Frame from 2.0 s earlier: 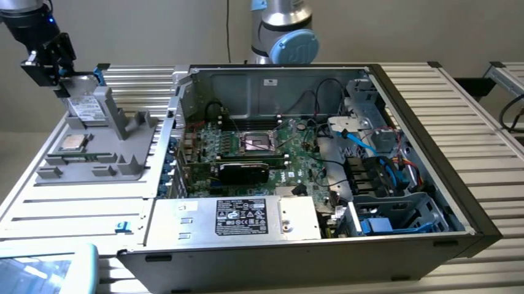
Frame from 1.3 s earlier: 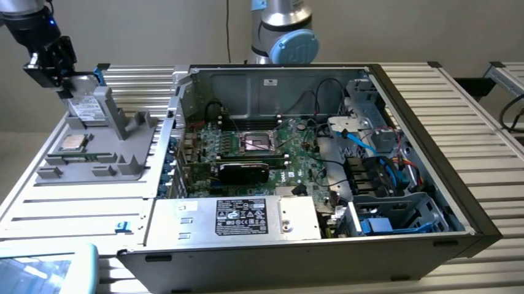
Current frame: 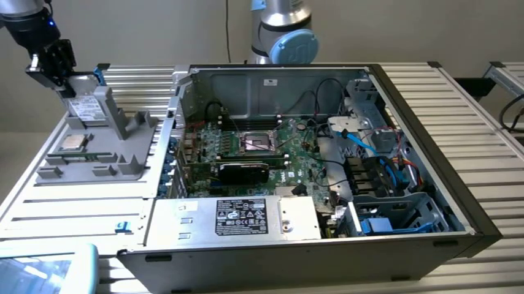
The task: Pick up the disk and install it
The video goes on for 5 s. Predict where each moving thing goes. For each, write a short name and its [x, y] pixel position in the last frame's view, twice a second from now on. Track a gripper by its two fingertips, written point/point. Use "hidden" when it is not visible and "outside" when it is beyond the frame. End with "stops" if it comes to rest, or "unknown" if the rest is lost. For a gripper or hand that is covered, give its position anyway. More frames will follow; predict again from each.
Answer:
hard disk in blue caddy: [89, 101] [89, 101] [89, 101] [89, 100] [89, 100] [88, 100] [87, 99] [86, 97] [85, 95] [84, 93] [83, 90]
gripper: [77, 93]/[73, 101] [77, 93]/[73, 100] [77, 93]/[73, 100] [77, 92]/[73, 99] [77, 92]/[72, 99] [76, 92]/[71, 99] [76, 92]/[71, 100] [75, 91]/[70, 99] [75, 90]/[70, 97] [73, 87]/[67, 94] [70, 82]/[65, 90]

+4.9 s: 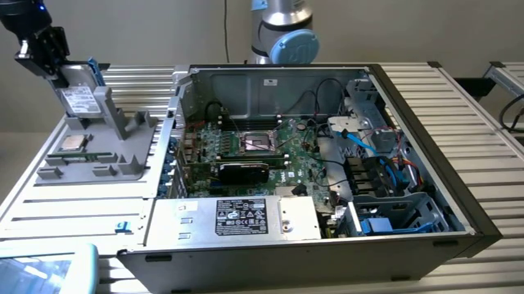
hard disk in blue caddy: [84, 91] [81, 85] [78, 80] [74, 72] [72, 64] [71, 53] [72, 43] [73, 35] [74, 26] stops
gripper: [71, 84]/[66, 91] [68, 79]/[62, 86] [64, 73]/[59, 80] [61, 66]/[55, 73] [58, 56]/[52, 63] [58, 46]/[52, 53] [59, 35]/[53, 42] [60, 26]/[53, 32] [61, 16]/[54, 23] stops

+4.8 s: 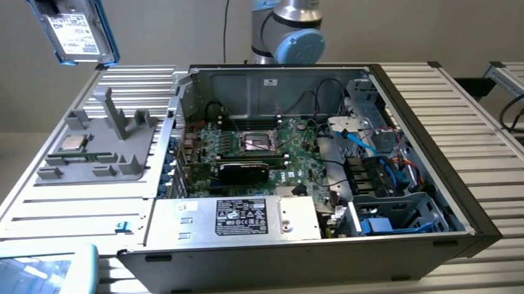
hard disk in blue caddy: [74, 23] [76, 23] [78, 24] [77, 26] [76, 28] [77, 31] [80, 34] [83, 37] [90, 39] [98, 41] [105, 43]
gripper: [60, 12]/[53, 19] [62, 13]/[55, 19] [65, 13]/[58, 20] [65, 14]/[58, 21] [63, 15]/[56, 23] [61, 18]/[53, 25] [63, 21]/[55, 29] [68, 23]/[60, 31] [75, 24]/[68, 33] [84, 26]/[76, 35] [92, 28]/[85, 38]

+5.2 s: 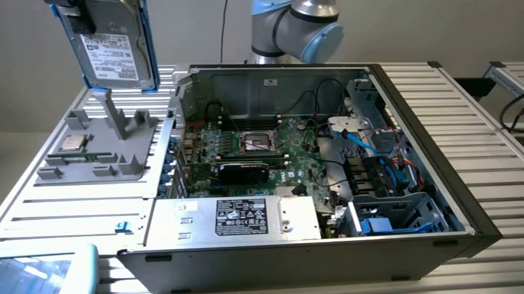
hard disk in blue caddy: [108, 43] [115, 44] [125, 45] [134, 48] [142, 50] [151, 54] [162, 57] [174, 60] [187, 63] [200, 64] [214, 66]
gripper: [95, 28]/[88, 37] [103, 28]/[96, 37] [112, 29]/[106, 38] [122, 30]/[116, 40] [129, 34]/[124, 44] [137, 37]/[132, 48] [147, 41]/[142, 52] [159, 44]/[155, 56] [173, 47]/[169, 58] [185, 48]/[182, 60] [198, 49]/[196, 61]

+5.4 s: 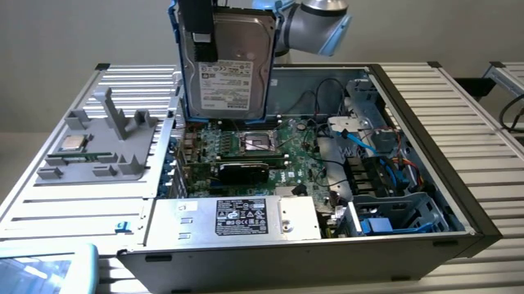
hard disk in blue caddy: [226, 67] [237, 70] [252, 73] [266, 75] [282, 76] [300, 76] [316, 75] [335, 76] [354, 76] [373, 78] [393, 79]
gripper: [209, 51]/[208, 63] [221, 54]/[220, 67] [232, 57]/[232, 71] [246, 59]/[247, 72] [262, 58]/[264, 72] [278, 57]/[281, 71] [295, 56]/[299, 70] [314, 56]/[319, 70] [333, 57]/[340, 71] [352, 58]/[361, 72] [373, 59]/[383, 74]

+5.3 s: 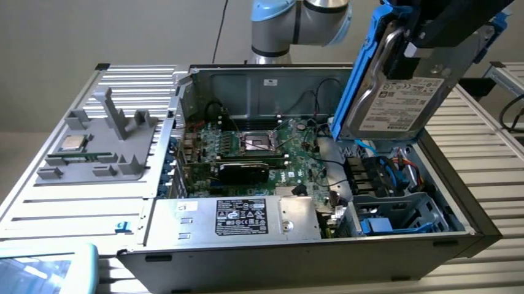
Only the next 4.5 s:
hard disk in blue caddy: [404, 80] [421, 83] [435, 85] [438, 85] [441, 85] [444, 86] [447, 90] [451, 94] [454, 102] [456, 113]
gripper: [385, 60]/[397, 75] [406, 62]/[419, 77] [423, 64]/[438, 79] [427, 64]/[441, 80] [427, 64]/[441, 80] [427, 64]/[441, 80] [429, 66]/[444, 83] [433, 71]/[448, 88] [436, 78]/[450, 96] [438, 89]/[452, 108]

